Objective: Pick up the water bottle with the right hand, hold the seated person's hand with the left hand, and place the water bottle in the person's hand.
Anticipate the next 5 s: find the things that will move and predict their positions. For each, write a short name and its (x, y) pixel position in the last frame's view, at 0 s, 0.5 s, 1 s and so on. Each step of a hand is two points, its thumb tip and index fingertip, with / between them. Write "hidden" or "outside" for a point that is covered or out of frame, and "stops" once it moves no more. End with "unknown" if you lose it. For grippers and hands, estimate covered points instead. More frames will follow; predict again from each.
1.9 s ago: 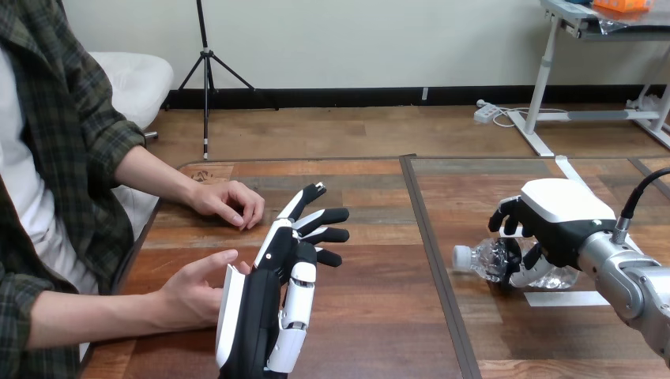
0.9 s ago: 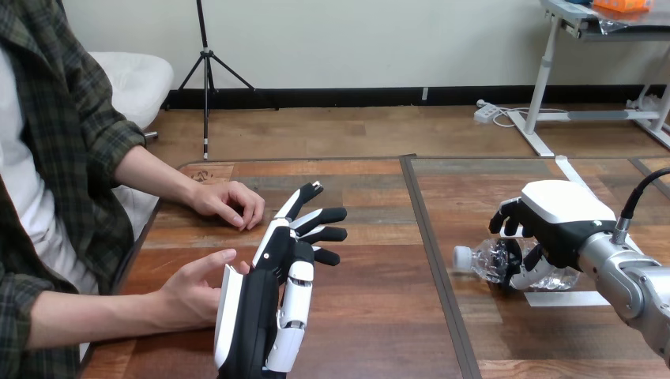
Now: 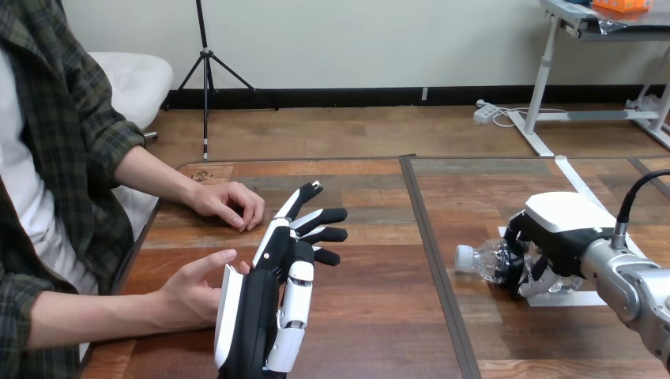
clear water bottle with white cap: (520, 265) (520, 267) (519, 268) (511, 270) (501, 270) (496, 269) (493, 268) (490, 265) (489, 251) (487, 225) (479, 213)
right robot hand: (518, 293)/(509, 252) (515, 294)/(507, 253) (511, 296)/(504, 254) (500, 297)/(496, 254) (489, 297)/(486, 254) (483, 297)/(481, 253) (479, 295)/(479, 251) (474, 288)/(477, 246) (466, 271)/(477, 230) (457, 241)/(479, 202) (449, 228)/(479, 187)

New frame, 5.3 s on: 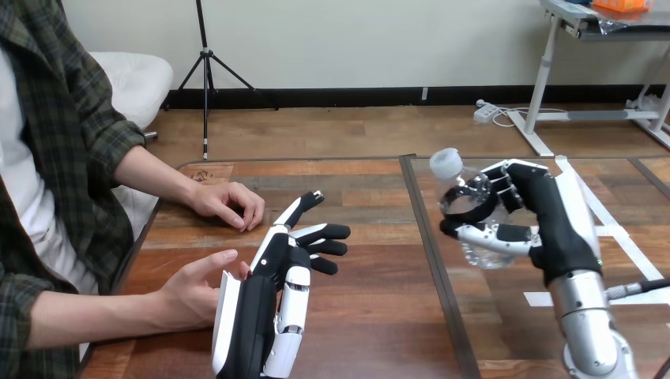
clear water bottle with white cap: (473, 211) (454, 207) (440, 196) (426, 187) (414, 192) (406, 195) (404, 196) (401, 198) (397, 200) stops
left robot hand: (299, 250)/(321, 196) (299, 250)/(319, 195) (296, 249)/(315, 193) (292, 247)/(310, 191) (302, 249)/(313, 194) (322, 279)/(298, 196) (296, 315)/(277, 209) (253, 333)/(245, 223) (205, 343)/(205, 240) (169, 367)/(172, 268) (158, 377)/(160, 284)
right robot hand: (442, 225)/(472, 185) (426, 221)/(460, 178) (412, 208)/(445, 169) (399, 197)/(433, 162) (387, 201)/(421, 165) (379, 205)/(415, 167) (376, 206)/(413, 168) (373, 208)/(410, 169) (369, 211)/(406, 171) stops
human hand (nearer the camera) on the left: (237, 253)/(244, 262) (237, 253)/(244, 262) (237, 253)/(245, 262) (238, 253)/(247, 262) (240, 253)/(253, 262) (241, 253)/(259, 261) stops

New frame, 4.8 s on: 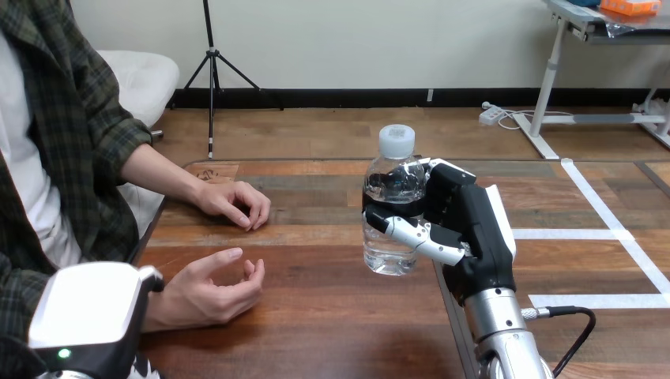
left robot hand: (159, 377)/(160, 283) (157, 377)/(159, 285) (162, 375)/(161, 282) (162, 371)/(161, 275) (160, 365)/(157, 273) (160, 363)/(155, 269) (161, 357)/(154, 267) (163, 351)/(156, 264) (166, 347)/(159, 262) (169, 342)/(162, 261) (170, 342)/(162, 266)

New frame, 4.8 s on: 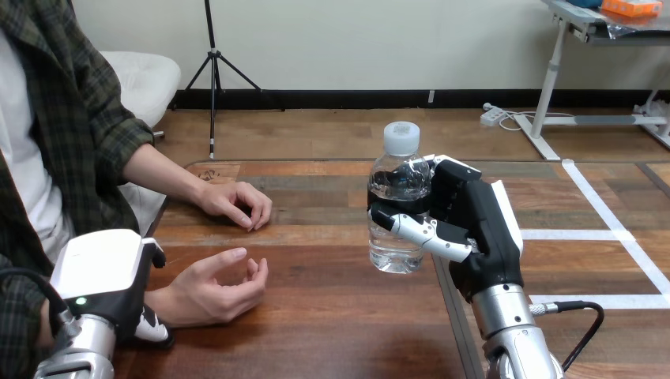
left robot hand: (170, 342)/(161, 264) (170, 342)/(162, 268) (170, 343)/(163, 275) (170, 344)/(164, 281) (171, 344)/(167, 286) (174, 342)/(168, 284) (178, 338)/(173, 280) (188, 334)/(183, 275) (214, 327)/(196, 266) (231, 313)/(204, 253) (237, 305)/(206, 245)
human hand (nearer the camera) on the left: (246, 251)/(264, 260) (248, 251)/(266, 259) (248, 249)/(266, 256) (250, 247)/(268, 255) (252, 251)/(271, 258) (252, 245)/(271, 251) (253, 243)/(272, 249) (253, 245)/(274, 251) (256, 243)/(281, 247) (258, 231)/(286, 232) (259, 222)/(289, 221)

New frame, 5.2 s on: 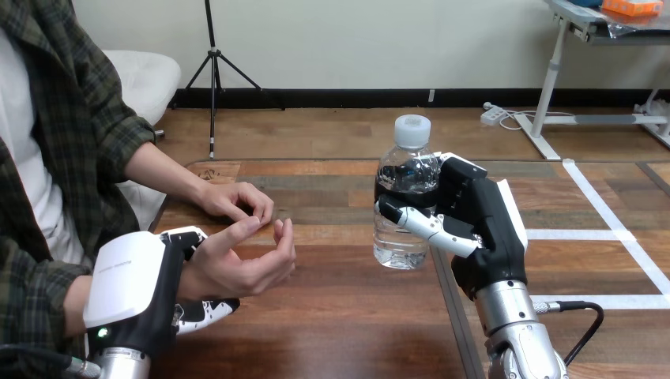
clear water bottle with white cap: (405, 195) (405, 195) (405, 195) (405, 195) (405, 195) (404, 194) (401, 192) (390, 180) (382, 171) (381, 168) (384, 165)
left robot hand: (238, 304)/(206, 244) (240, 302)/(208, 243) (242, 301)/(209, 242) (249, 297)/(215, 238) (263, 290)/(229, 230) (277, 291)/(242, 230) (290, 297)/(254, 233) (297, 305)/(262, 240) (304, 311)/(269, 244) (312, 319)/(278, 249) (317, 320)/(283, 250)
right robot hand: (379, 205)/(415, 164) (379, 205)/(415, 164) (379, 205)/(415, 164) (379, 205)/(415, 164) (379, 205)/(415, 164) (377, 204)/(413, 163) (374, 203)/(410, 160) (364, 194)/(400, 148) (356, 186)/(390, 138) (356, 183)/(388, 133) (360, 182)/(392, 131)
human hand (nearer the camera) on the left: (259, 221)/(289, 220) (260, 221)/(294, 221) (261, 220)/(299, 223) (264, 218)/(309, 223) (272, 213)/(327, 219) (281, 212)/(342, 220) (290, 216)/(354, 223) (300, 220)/(366, 233) (311, 223)/(376, 243) (319, 226)/(386, 247) (324, 225)/(392, 245)

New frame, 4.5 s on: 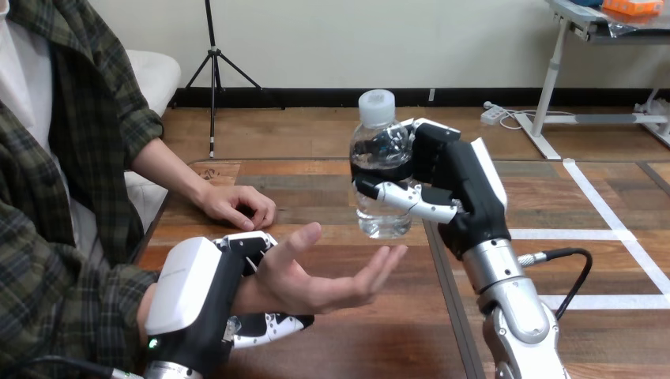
clear water bottle with white cap: (381, 168) (384, 165) (388, 163) (385, 166) (383, 172) (384, 191) (383, 207) (378, 218) (372, 226) (368, 227) (360, 224)
left robot hand: (312, 319)/(278, 249) (317, 320)/(283, 250) (322, 320)/(287, 250) (325, 317)/(289, 248) (327, 313)/(290, 245) (328, 312)/(291, 243) (330, 313)/(294, 242) (332, 317)/(298, 243) (334, 321)/(304, 245) stops
right robot hand: (356, 183)/(388, 133) (360, 182)/(392, 131) (364, 181)/(395, 129) (361, 184)/(393, 132) (359, 190)/(390, 136) (361, 209)/(392, 156) (360, 227)/(390, 172) (355, 242)/(384, 184) (350, 252)/(378, 191) (346, 255)/(373, 191) (337, 253)/(365, 187)
human hand (nearer the camera) on the left: (319, 226)/(386, 247) (324, 225)/(392, 245) (329, 224)/(397, 243) (332, 220)/(401, 238) (334, 215)/(403, 233) (337, 213)/(405, 237) (343, 213)/(412, 251) (347, 205)/(425, 268) (340, 194)/(437, 281) (332, 187)/(441, 284) (322, 188)/(433, 278)

